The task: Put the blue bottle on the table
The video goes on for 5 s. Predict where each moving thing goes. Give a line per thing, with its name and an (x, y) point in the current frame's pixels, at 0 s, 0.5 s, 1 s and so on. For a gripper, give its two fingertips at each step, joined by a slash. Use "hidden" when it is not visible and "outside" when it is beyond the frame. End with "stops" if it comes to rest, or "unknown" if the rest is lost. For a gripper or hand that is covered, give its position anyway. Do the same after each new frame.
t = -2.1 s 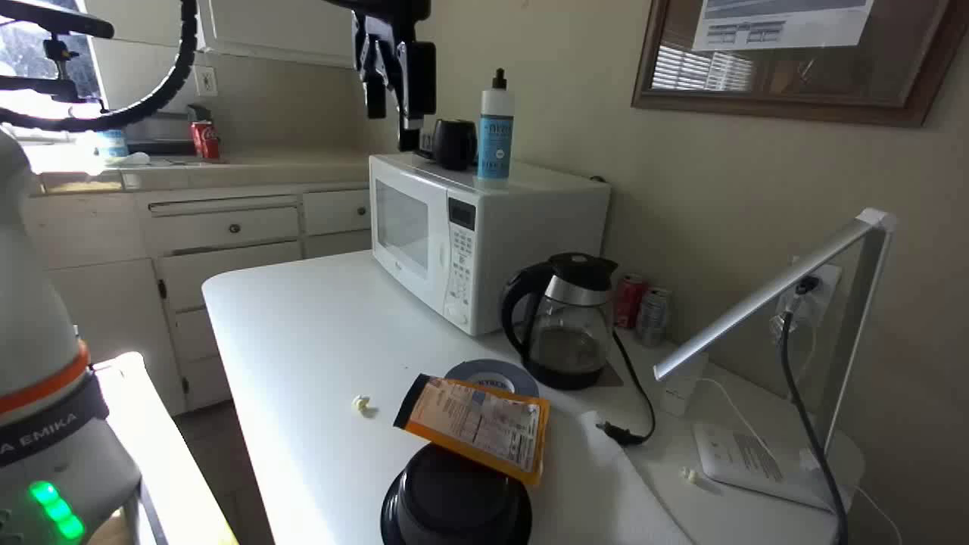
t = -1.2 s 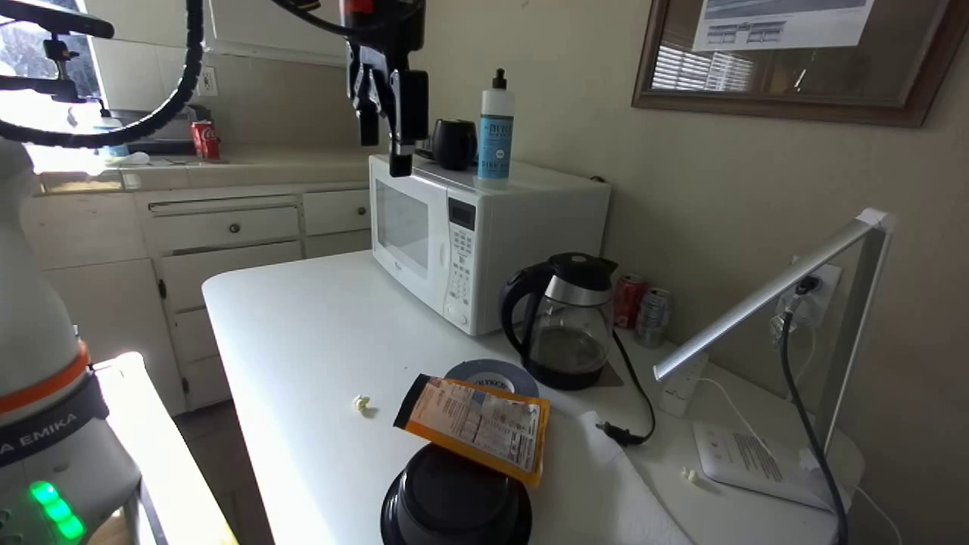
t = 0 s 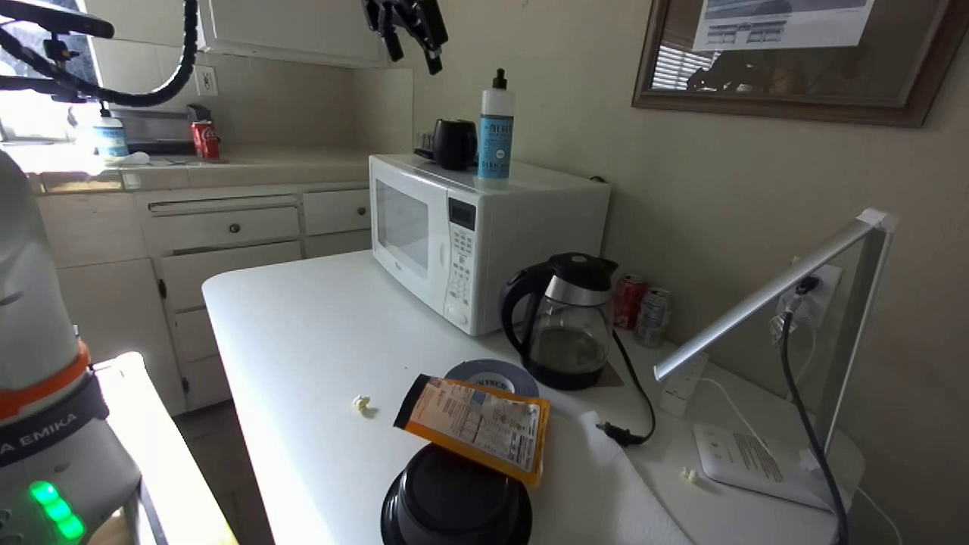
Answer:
blue dish soap bottle: (495, 133) (495, 133) (495, 133) (495, 133) (495, 133) (495, 133) (495, 133) (543, 108) (609, 73) (636, 143) (648, 252)
gripper: (436, 73)/(400, 61) (448, 63)/(412, 53) (457, 59)/(421, 50) (505, 79)/(466, 81) (521, 84)/(484, 81) (522, 93)/(486, 88) (513, 105)/(487, 101) (519, 53)/(491, 53) outside (697, 117)/(662, 119) (679, 206)/(658, 199)

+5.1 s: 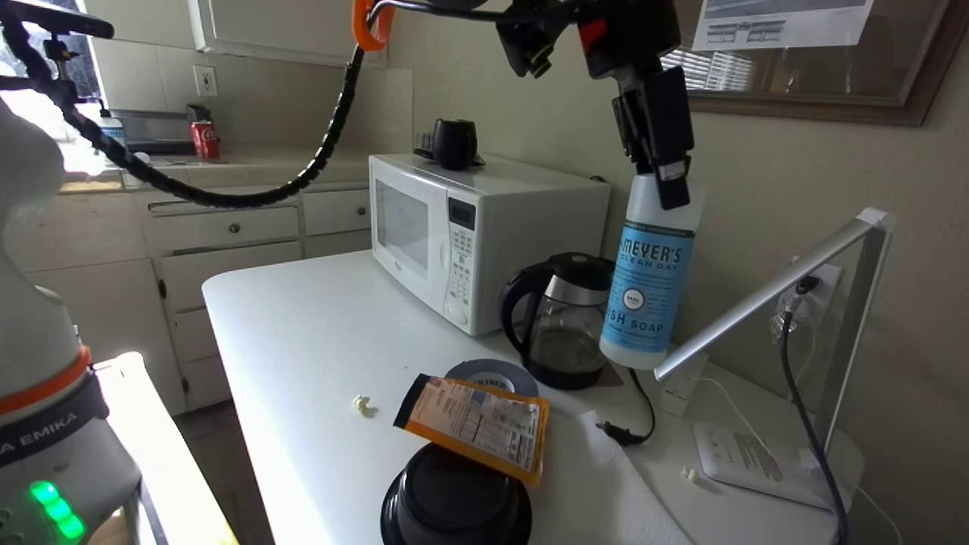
blue dish soap bottle: (650, 266) (660, 341) (670, 415) (682, 482) (722, 453) (761, 423) (761, 405) (754, 416) (759, 453) (754, 459) (753, 459)
gripper: (679, 205)/(658, 198) (698, 238)/(670, 227) (759, 381)/(723, 351) (742, 445)/(699, 406) (755, 408)/(705, 371) (829, 378)/(767, 342) (834, 366)/(773, 331) (791, 411)/(745, 370) (806, 449)/(760, 405) (790, 440)/(748, 397) (796, 442)/(755, 398)

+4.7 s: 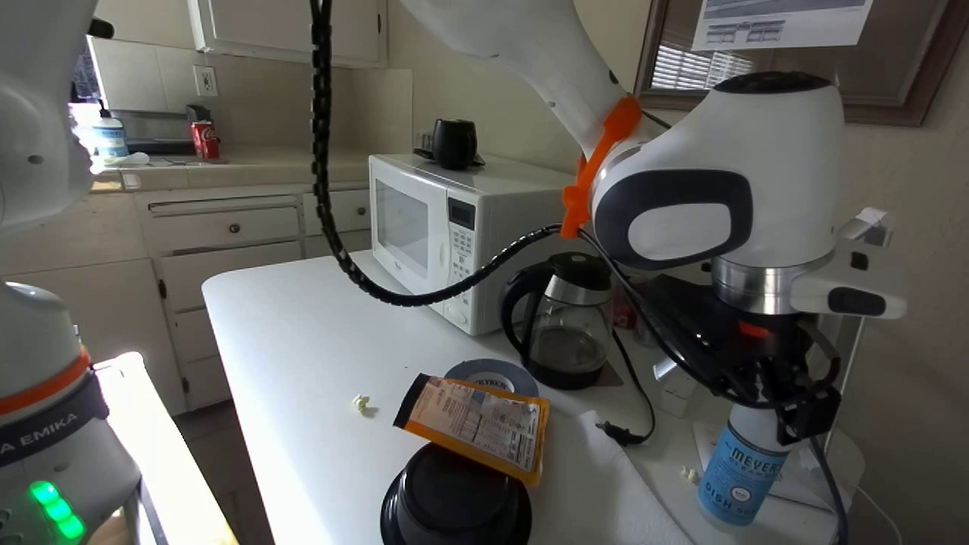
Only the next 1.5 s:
gripper: (786, 437)/(746, 395) (806, 452)/(758, 401) (819, 458)/(758, 395) (817, 393)/(738, 339)

